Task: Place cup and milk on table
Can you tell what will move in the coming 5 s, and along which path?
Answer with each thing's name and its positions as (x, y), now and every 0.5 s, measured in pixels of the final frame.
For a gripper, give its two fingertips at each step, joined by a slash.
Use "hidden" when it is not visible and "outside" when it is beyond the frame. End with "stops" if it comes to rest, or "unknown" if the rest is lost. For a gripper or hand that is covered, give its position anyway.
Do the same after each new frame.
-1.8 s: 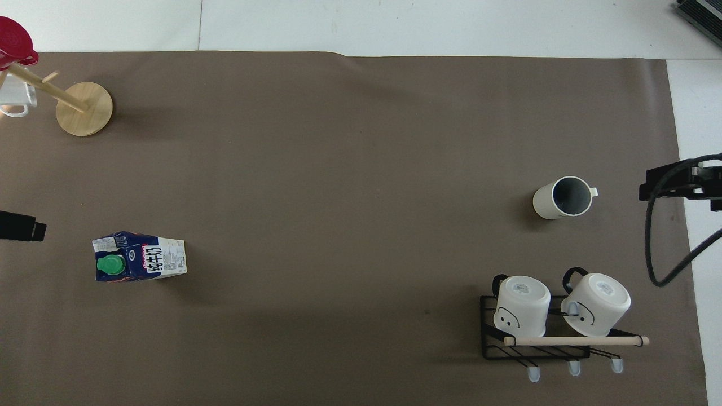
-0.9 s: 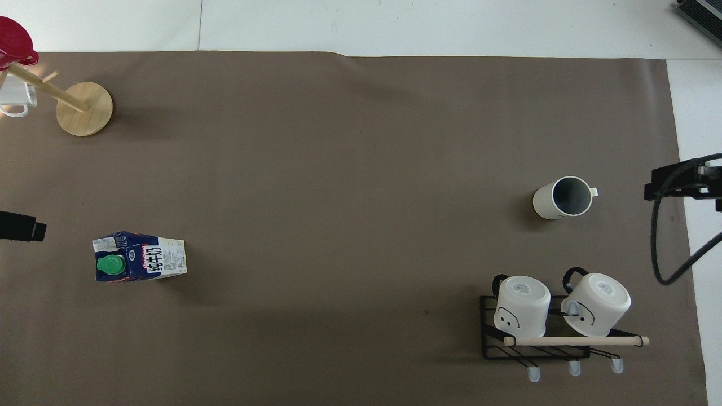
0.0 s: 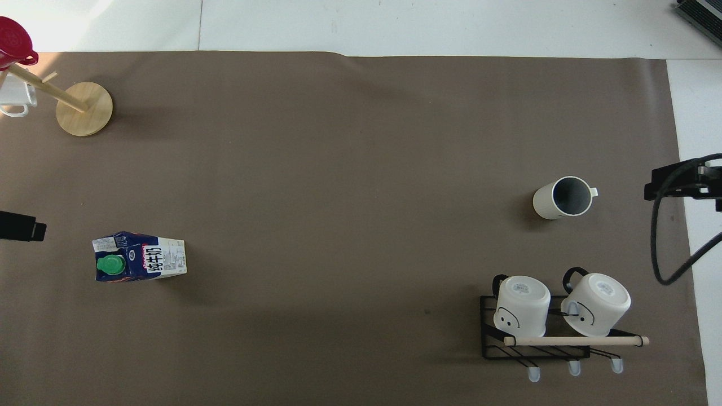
robot's right gripper: (716, 203)/(651, 193) (716, 203)/(651, 193) (716, 203)/(651, 193) (717, 203)/(652, 192) (711, 194)/(647, 183) (667, 194)/(611, 185) (620, 194)/(572, 187) (590, 195)/(546, 191) (574, 198)/(533, 194) (562, 200)/(525, 197) (544, 200)/(538, 200)

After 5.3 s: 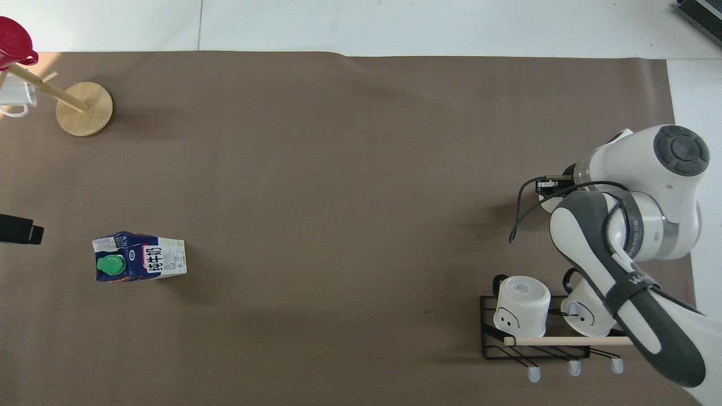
white cup with dark interior: (569, 195) (538, 185) (485, 190) (426, 209) hidden hidden hidden hidden hidden hidden (333, 230)
robot's left gripper: (28, 235)/outside (28, 235)/outside (28, 235)/outside (32, 239)/outside (39, 246)/outside (41, 249)/outside (50, 255)/outside (73, 254)/(8, 250) (108, 250)/(52, 247) (122, 253)/(69, 250) (135, 255)/(85, 253)
robot's right gripper: (545, 194)/(544, 194) (516, 181)/(514, 181) (462, 186)/(460, 186) (402, 209)/(400, 209) (348, 214)/(346, 214) (315, 224)/(313, 224) (315, 228)/(314, 228) (316, 229)/(313, 228) (328, 232)/(302, 227) (335, 218)/(291, 209) (406, 188)/(358, 169)

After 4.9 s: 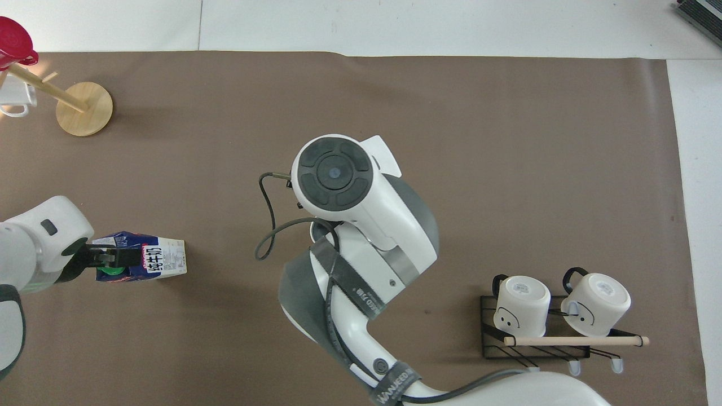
blue milk carton with green cap: (139, 257) (139, 257) (138, 256) (156, 246) (217, 226) (261, 226) stops
robot's left gripper: (134, 254)/(84, 252) (133, 253)/(91, 252) (130, 253)/(101, 253) (143, 243)/(116, 244) (214, 218)/(188, 221) (268, 219)/(245, 221) (267, 220)/(245, 222) (266, 220)/(245, 222) (271, 220)/(240, 223) (273, 222)/(223, 226) (211, 213)/(150, 218)
robot's right gripper: (388, 190)/(341, 173) (501, 183)/(450, 162) (616, 186)/(557, 169) (676, 191)/(612, 179) (695, 188)/(629, 179) (701, 180)/(635, 175) stops

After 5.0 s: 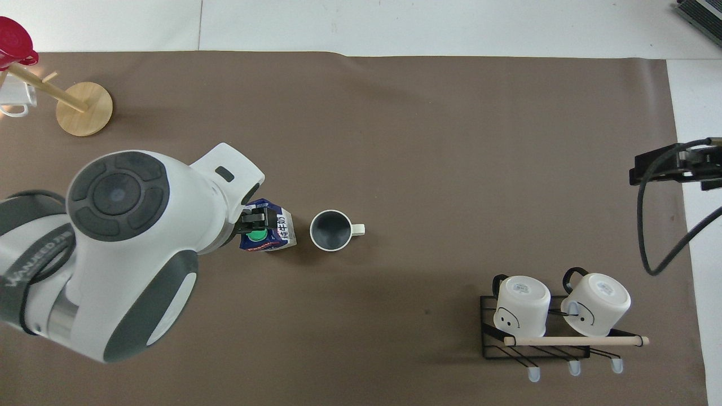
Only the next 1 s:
robot's left gripper: (216, 214)/(155, 219) (102, 211)/(32, 214) (72, 216)/(1, 218)

